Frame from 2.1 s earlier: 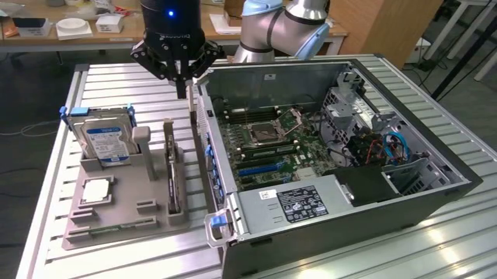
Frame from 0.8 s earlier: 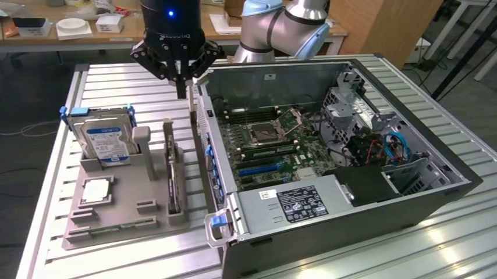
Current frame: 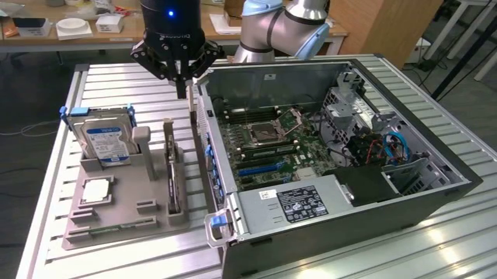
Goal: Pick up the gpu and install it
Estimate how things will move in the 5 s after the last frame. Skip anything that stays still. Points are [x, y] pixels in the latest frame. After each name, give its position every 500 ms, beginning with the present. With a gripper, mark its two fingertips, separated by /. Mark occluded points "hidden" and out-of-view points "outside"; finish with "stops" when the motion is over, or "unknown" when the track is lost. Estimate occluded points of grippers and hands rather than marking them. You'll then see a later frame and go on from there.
gripper: [183, 96]/[182, 96] [183, 96]/[182, 96] [183, 96]/[182, 96] [183, 96]/[182, 96] [188, 96]/[177, 96] [190, 95]/[175, 96] [190, 95]/[175, 96] [190, 95]/[175, 96] [190, 97]/[174, 98] [188, 102]/[173, 102] [186, 105]/[171, 106]

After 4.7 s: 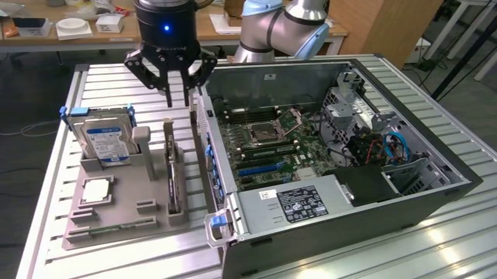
gripper: [187, 103]/[172, 104] [186, 107]/[171, 108] [185, 111]/[170, 111] [184, 115]/[169, 116] [183, 120]/[168, 121] [182, 124]/[167, 125] [182, 128]/[167, 128] [181, 131]/[166, 132] [180, 136]/[165, 137] [179, 142]/[165, 142] [179, 147]/[164, 148]

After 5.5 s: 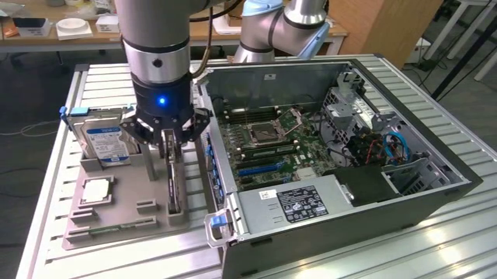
gripper: [179, 153]/[164, 154] [179, 159]/[164, 160] [179, 159]/[164, 160] [179, 161]/[164, 162] [179, 165]/[165, 166] [179, 168]/[165, 169] [179, 170]/[165, 172] [179, 172]/[164, 174] [179, 175]/[164, 177] stops

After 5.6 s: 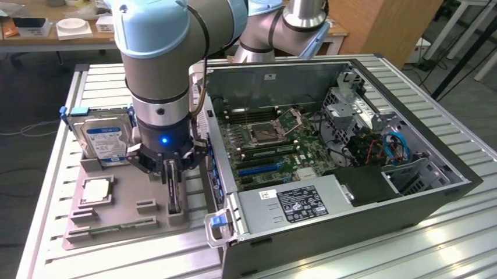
graphics card with metal bracket: [172, 173] [172, 173] [172, 173] [172, 173] [172, 173] [172, 172] [172, 172] [172, 171] [172, 168] [171, 166] [170, 162]
gripper: [180, 179]/[166, 180] [179, 179]/[166, 180] [178, 179]/[168, 180] [177, 179]/[168, 180] [177, 179]/[168, 180] [177, 179]/[168, 180] [177, 179]/[168, 180] [177, 178]/[168, 178] [177, 175]/[168, 176] [176, 173]/[167, 173] [176, 169]/[166, 170]

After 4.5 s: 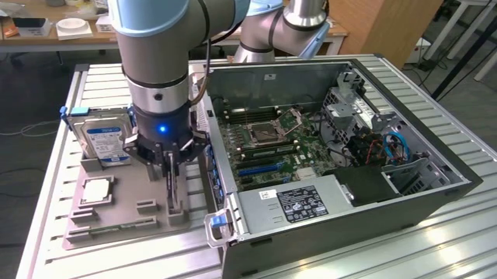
graphics card with metal bracket: [171, 166] [170, 162] [169, 159] [168, 155] [166, 152] [166, 150] stops
gripper: [176, 173]/[167, 173] [176, 169]/[166, 170] [175, 165]/[166, 166] [175, 161]/[165, 162] [174, 158]/[164, 159] [174, 157]/[164, 158] stops

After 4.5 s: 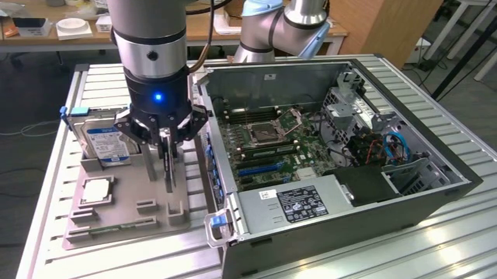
graphics card with metal bracket: [166, 147] [167, 147] [167, 146] [167, 146] [167, 146] [167, 144] [166, 141] [166, 140] stops
gripper: [174, 154]/[164, 155] [174, 154]/[164, 155] [174, 153]/[164, 154] [174, 153]/[164, 154] [174, 153]/[164, 154] [174, 151]/[164, 152] [174, 148]/[163, 149] [173, 147]/[163, 148] [173, 146]/[163, 147] stops

